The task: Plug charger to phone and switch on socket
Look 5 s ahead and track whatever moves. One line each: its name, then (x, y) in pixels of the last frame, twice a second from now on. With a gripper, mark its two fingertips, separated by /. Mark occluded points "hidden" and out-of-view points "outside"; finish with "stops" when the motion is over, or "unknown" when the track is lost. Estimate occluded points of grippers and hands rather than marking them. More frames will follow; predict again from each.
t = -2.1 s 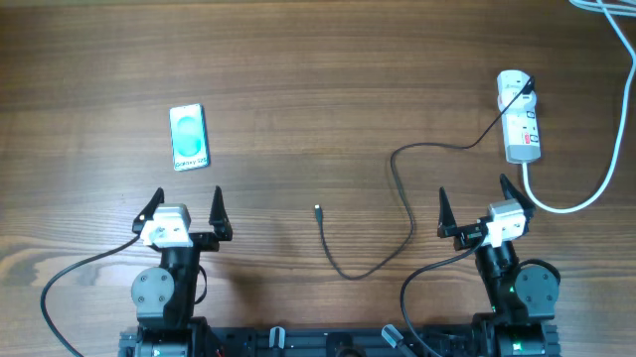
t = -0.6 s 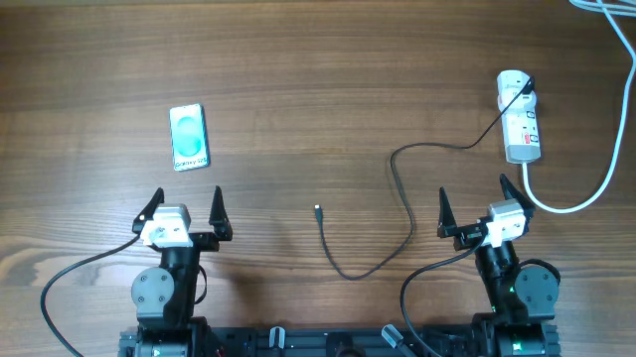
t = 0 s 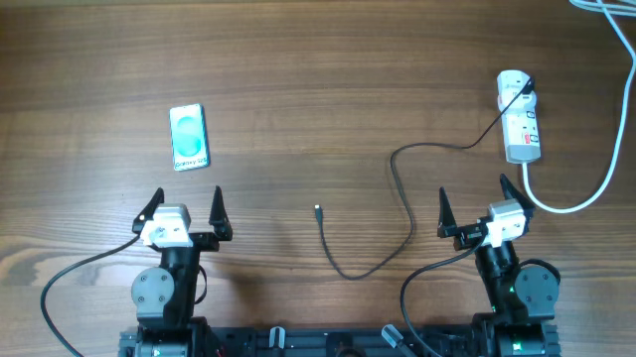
robot's left gripper: (162, 190)/(216, 188) (164, 189)/(218, 188) (182, 200)/(234, 210) (222, 181)/(263, 182) (256, 196)/(256, 196) (254, 205)/(258, 203) (235, 193)/(236, 193) (234, 194)/(234, 194) (233, 193)/(234, 193) (212, 181)/(214, 180) (217, 183)/(217, 183)

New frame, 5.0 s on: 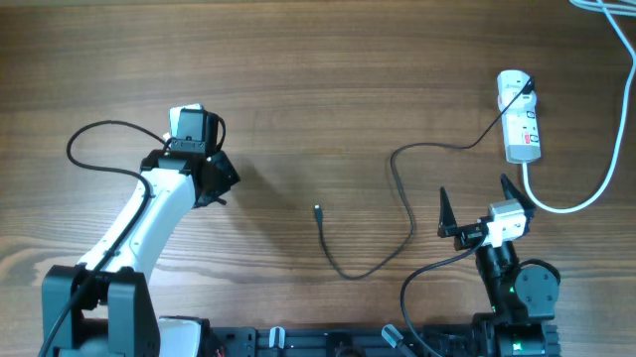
blue Galaxy phone: (189, 137) (189, 137) (189, 137) (189, 137) (190, 138) (192, 140) (188, 141) (196, 152) (257, 173) (270, 175) (270, 175)
robot's left gripper: (217, 184)/(217, 184) (192, 193)/(232, 170) (175, 170)/(216, 151) (174, 149)/(213, 135) (183, 163)/(210, 151) (161, 142)/(202, 123) (173, 151)/(209, 135) (186, 166)/(214, 152) (243, 186)/(273, 178) (255, 183)/(296, 172) (254, 178)/(297, 172)

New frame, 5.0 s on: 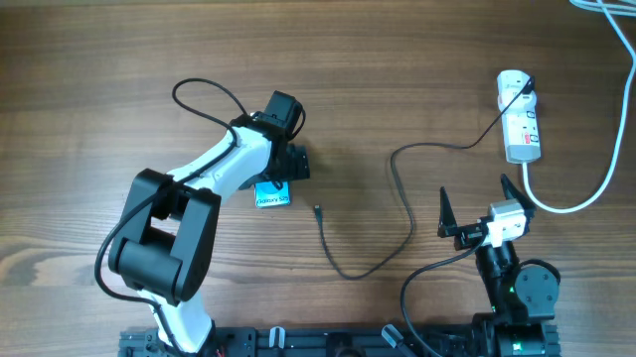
robot's left gripper: (254, 178)/(297, 172) (252, 173)/(295, 167) (249, 170)/(287, 163) (247, 171)/(288, 165) (245, 173)/(288, 166) (246, 172)/(288, 166) (248, 175)/(284, 170) (246, 177)/(283, 172) (252, 180)/(281, 175) (266, 171)/(291, 162) (267, 171)/(293, 163)
robot's right gripper: (444, 188)/(499, 176) (443, 188)/(499, 176) (444, 188)/(499, 176) (443, 188)/(499, 176) (444, 188)/(499, 176) (444, 188)/(499, 176) (444, 188)/(499, 176) (444, 188)/(499, 176) (443, 177)/(495, 161) (369, 162)/(392, 159) (277, 185)/(302, 181)

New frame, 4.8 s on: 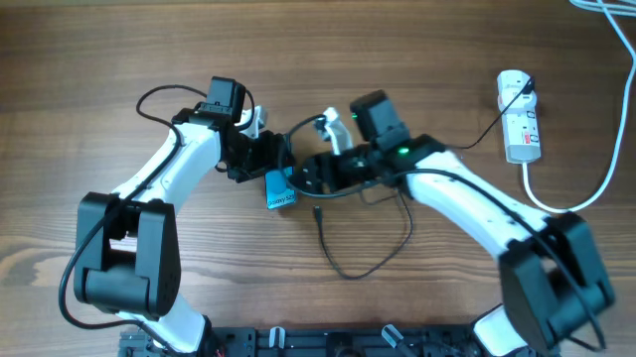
blue Galaxy phone: (277, 172) (278, 172) (274, 151) (280, 135) (286, 127) (278, 107) (275, 107) (266, 128) (261, 176) (276, 197) (288, 206)
robot's left gripper: (267, 171)/(293, 163) (267, 170)/(293, 162) (257, 159)/(291, 147) (258, 131)/(288, 142) (276, 116)/(296, 122) (281, 90)/(290, 97) (282, 86)/(285, 88) (264, 120)/(264, 120) (254, 174)/(255, 173) (279, 200)/(282, 199) (293, 203)/(294, 203)
robot's right gripper: (287, 183)/(311, 177) (282, 184)/(293, 183) (287, 167)/(288, 167) (309, 141)/(309, 140) (301, 147)/(301, 147) (294, 125)/(293, 125) (290, 110)/(289, 110) (283, 116)/(282, 118) (314, 164)/(349, 175) (323, 161)/(359, 173) (327, 155)/(363, 168)

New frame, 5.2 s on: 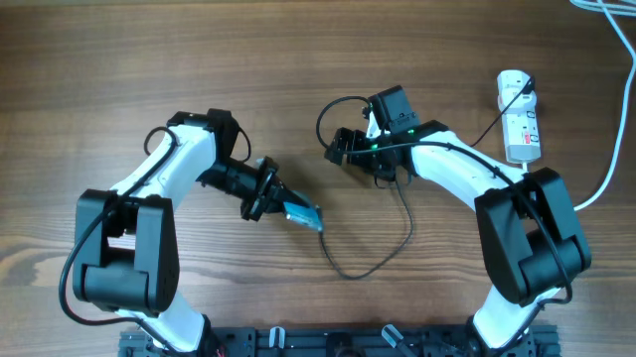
blue Galaxy phone: (291, 209) (293, 204) (299, 207) (303, 210) (303, 210) (303, 210) (303, 210) (310, 193) (326, 149) (300, 146) (275, 144)
robot's left gripper: (306, 208)/(306, 208) (313, 209)/(314, 208) (325, 213)/(325, 212) (325, 213)/(325, 212) (325, 213)/(325, 212) (325, 213)/(325, 212) (325, 213)/(325, 212) (325, 210)/(325, 210) (339, 145)/(339, 145) (339, 147)/(339, 147) (332, 143)/(332, 142)
robot's right gripper: (327, 155)/(364, 167) (328, 154)/(364, 167) (328, 154)/(364, 167) (328, 154)/(364, 167) (328, 154)/(364, 167) (328, 154)/(364, 167) (328, 154)/(364, 167) (328, 154)/(364, 167) (329, 153)/(365, 166) (319, 94)/(343, 105) (381, 123)/(409, 144)

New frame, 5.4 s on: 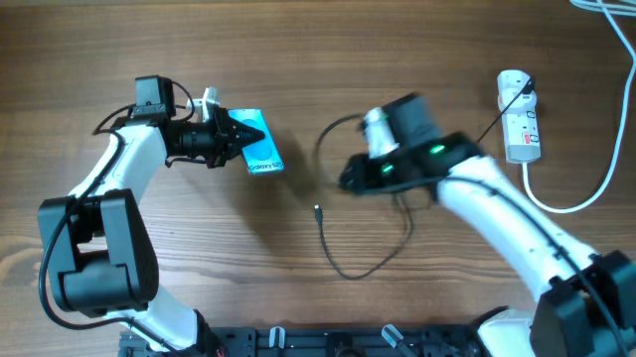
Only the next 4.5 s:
blue Galaxy phone: (254, 142) (254, 142) (254, 143) (254, 143) (254, 142) (253, 139) (261, 123) (261, 126) (265, 126) (268, 127)
black charger cable: (399, 184) (420, 183) (435, 182) (431, 181) (432, 181) (435, 179) (403, 172) (380, 173) stops
robot's left gripper: (263, 136)/(264, 136) (261, 138)/(261, 138) (261, 138)/(261, 138) (261, 138)/(261, 138) (261, 138)/(261, 138) (260, 133)/(260, 133) (270, 117)/(270, 117) stops
robot's right gripper: (345, 178)/(365, 177) (322, 249)/(328, 247) (398, 219)/(399, 219) (376, 201)/(400, 202) (380, 198)/(388, 199) (379, 197)/(380, 197) (306, 200)/(306, 200) (271, 191)/(272, 191) (276, 184)/(277, 184) (279, 192)/(279, 192)

